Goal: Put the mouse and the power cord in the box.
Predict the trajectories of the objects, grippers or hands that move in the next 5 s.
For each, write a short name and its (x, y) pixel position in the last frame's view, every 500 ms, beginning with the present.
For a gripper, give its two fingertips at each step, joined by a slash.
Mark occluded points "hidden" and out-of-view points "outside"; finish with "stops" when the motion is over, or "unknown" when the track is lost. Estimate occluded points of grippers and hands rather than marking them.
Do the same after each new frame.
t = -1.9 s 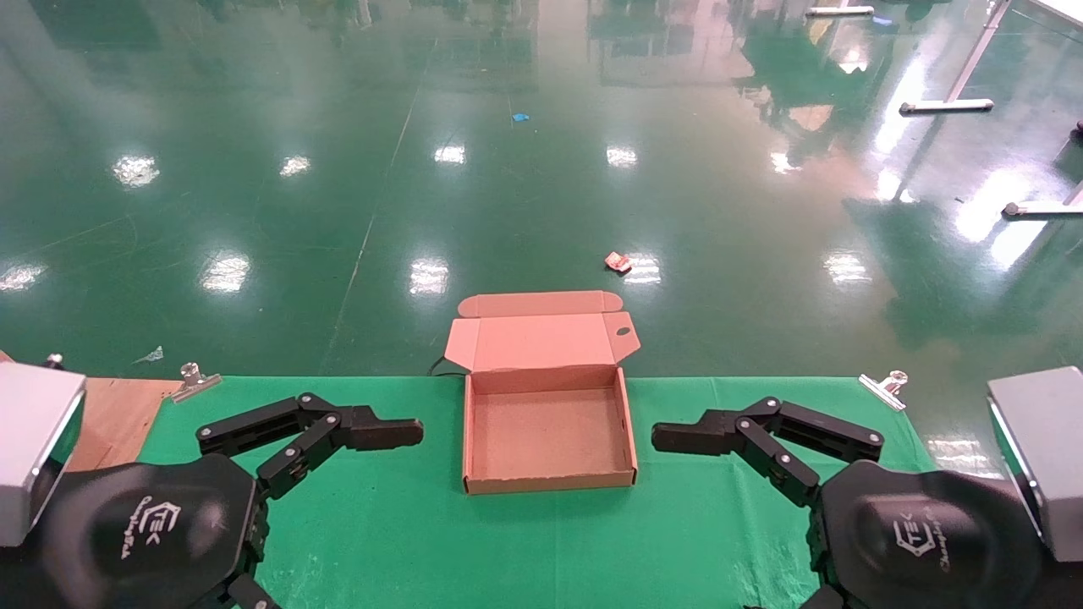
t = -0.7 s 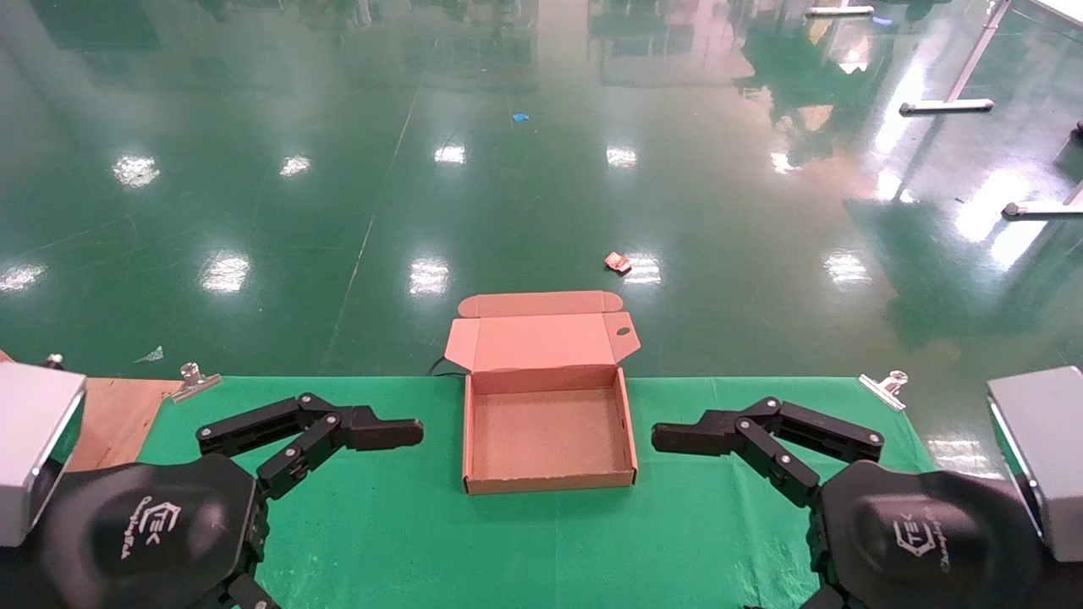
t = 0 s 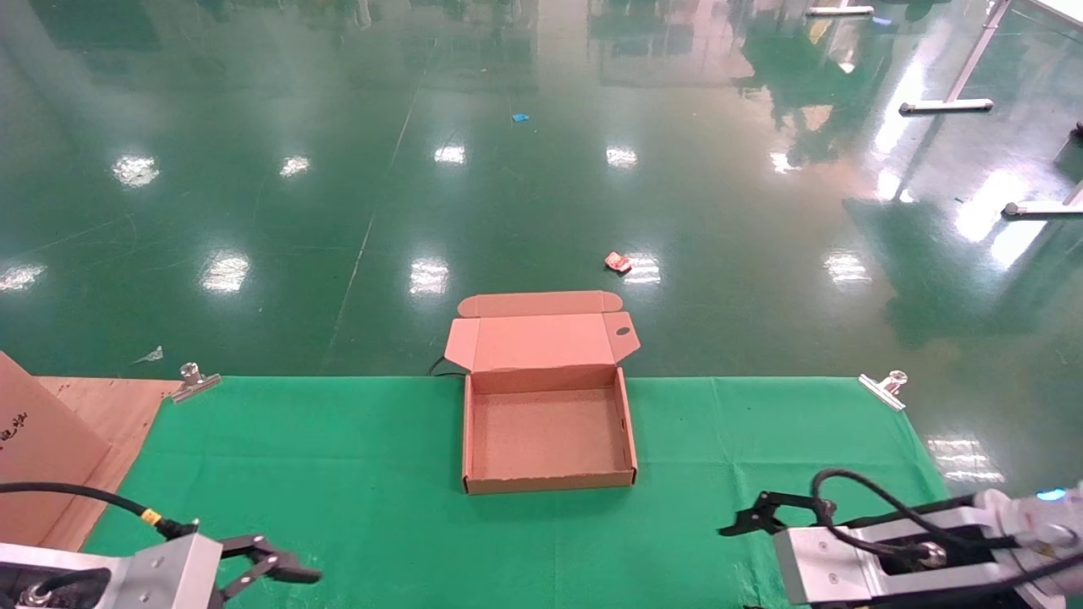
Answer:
black wired mouse: hidden hidden hidden hidden hidden hidden hidden hidden (909, 597) (756, 458) (686, 408)
bundled black power cord: hidden hidden hidden hidden hidden hidden hidden hidden (264, 579) (336, 436) (398, 372)
robot's left gripper: outside/(332, 591) outside/(283, 576) outside/(263, 589) outside/(253, 601) outside/(254, 603) outside/(258, 605) outside outside (260, 580)/(264, 568) (313, 436)/(317, 425) (406, 344)/(410, 332)
robot's right gripper: outside/(726, 566) outside/(793, 582) outside/(801, 599) outside/(788, 600) outside/(786, 602) outside outside outside (783, 567)/(780, 563) (767, 434)/(766, 430) (710, 321)/(708, 317)

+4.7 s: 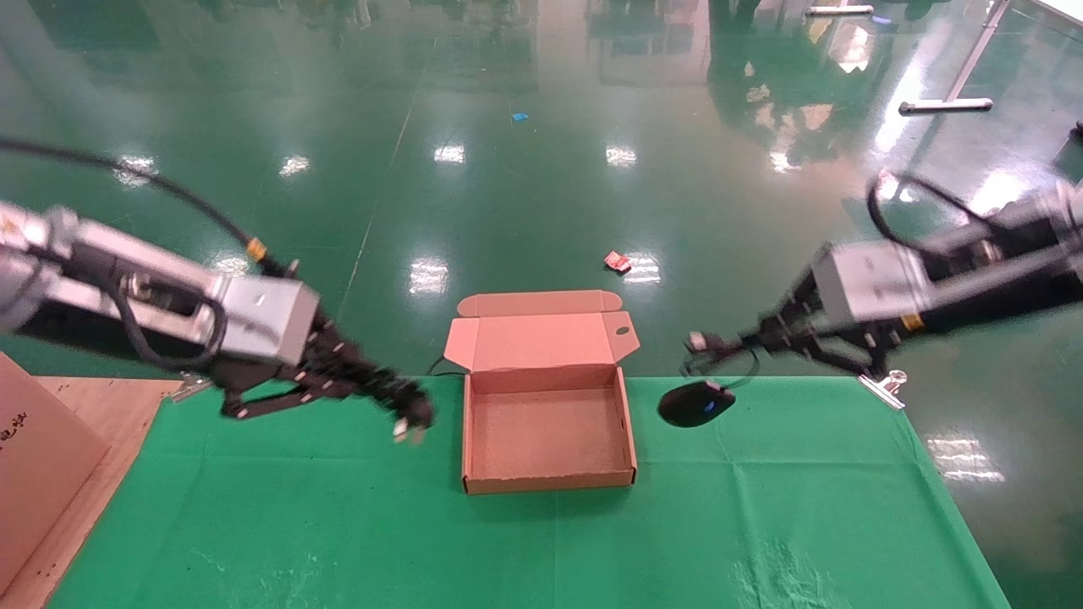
black wired mouse: (696, 403) (679, 411) (663, 420) (659, 433) (672, 455) (685, 477) (587, 453) (543, 434) (549, 427) (557, 432) (560, 433)
bundled black power cord: (366, 379) (419, 367) (472, 354) (511, 357) (528, 382) (545, 408) stops
robot's left gripper: (350, 387)/(354, 375) (429, 326)/(432, 313) (470, 298)/(471, 288) (521, 348)/(521, 340) (537, 366)/(536, 357) (526, 361)/(523, 340) (437, 362)/(429, 313) (325, 388)/(310, 322) (322, 421)/(307, 354) (328, 427)/(315, 361) (335, 426)/(321, 359)
robot's right gripper: (748, 381)/(746, 377) (694, 305)/(692, 301) (678, 323)/(677, 319) (699, 383)/(698, 379) (708, 405)/(706, 401) (662, 389)/(661, 385) (566, 381)/(565, 377) (516, 382)/(516, 379) (550, 404)/(550, 401) (571, 418)/(570, 414) (567, 433)/(563, 414)

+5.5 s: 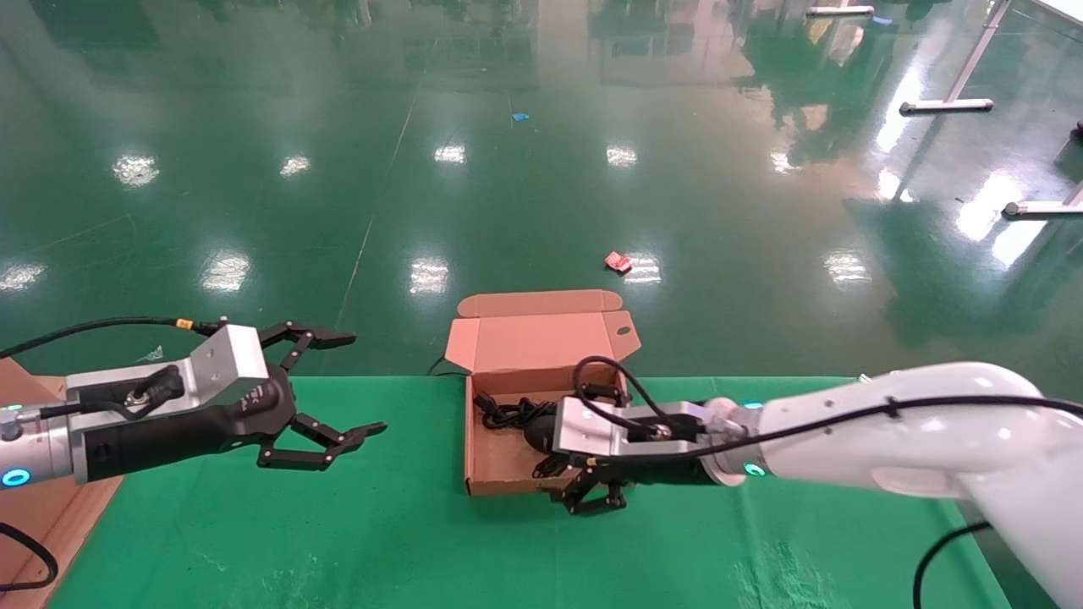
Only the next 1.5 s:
robot's left gripper: (373, 420)/(353, 350) (401, 427)/(378, 347) (411, 469)/(395, 368) (403, 585)/(404, 438)
robot's right gripper: (541, 489)/(545, 439) (533, 513)/(551, 439) (568, 530)/(589, 434) outside/(656, 473)

